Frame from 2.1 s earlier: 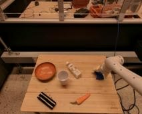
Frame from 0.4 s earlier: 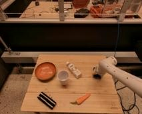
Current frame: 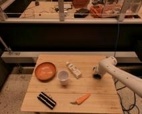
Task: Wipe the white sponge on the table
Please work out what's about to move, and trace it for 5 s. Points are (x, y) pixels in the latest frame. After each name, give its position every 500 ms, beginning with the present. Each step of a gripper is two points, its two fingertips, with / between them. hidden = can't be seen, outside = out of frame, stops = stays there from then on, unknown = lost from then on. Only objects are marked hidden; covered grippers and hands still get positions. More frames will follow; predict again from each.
white and blue sponge: (96, 73) (96, 73) (96, 73) (96, 73) (96, 73) (96, 73) (96, 73) (95, 74) (94, 74) (93, 74) (92, 75)
robot's right gripper: (96, 74)/(95, 74) (96, 74)/(95, 74) (96, 74)/(95, 74) (96, 74)/(95, 74) (96, 74)/(95, 74) (96, 74)/(95, 74) (96, 74)/(95, 74) (96, 74)/(95, 74) (95, 74)/(94, 74) (93, 74)/(92, 74) (92, 74)/(91, 74)

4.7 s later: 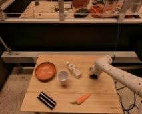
white and blue sponge: (93, 74) (92, 75) (94, 79) (98, 78) (97, 77) (91, 77) (91, 81) (97, 84) (104, 84) (98, 80) (93, 76)
robot's right gripper: (93, 74)/(92, 74) (92, 76)/(91, 76) (93, 79)/(93, 79) (98, 78)/(97, 78) (98, 76)/(97, 76) (90, 76)/(89, 76) (89, 81)/(88, 81) (99, 86)/(98, 86) (104, 84)/(103, 84) (100, 77)/(99, 77) (93, 76)/(92, 76)

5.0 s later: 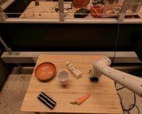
white and blue sponge: (93, 76) (93, 80) (99, 84) (102, 82) (102, 77) (96, 75) (93, 78) (95, 84) (101, 85) (101, 79) (95, 74)
robot's right gripper: (93, 76)/(92, 76) (93, 80)/(92, 80) (97, 85)/(97, 85) (104, 84)/(103, 83) (102, 77)/(101, 77) (96, 74)/(96, 74) (92, 77)/(91, 77) (95, 84)/(94, 84) (102, 85)/(101, 85) (101, 78)/(100, 78) (95, 74)/(94, 74)

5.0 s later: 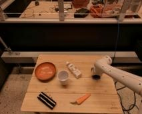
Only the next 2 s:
white and blue sponge: (95, 74) (90, 77) (93, 84) (103, 86) (101, 79)
robot's right gripper: (95, 74)/(94, 74) (89, 77)/(89, 77) (93, 85)/(92, 85) (103, 86)/(102, 85) (103, 79)/(102, 79)

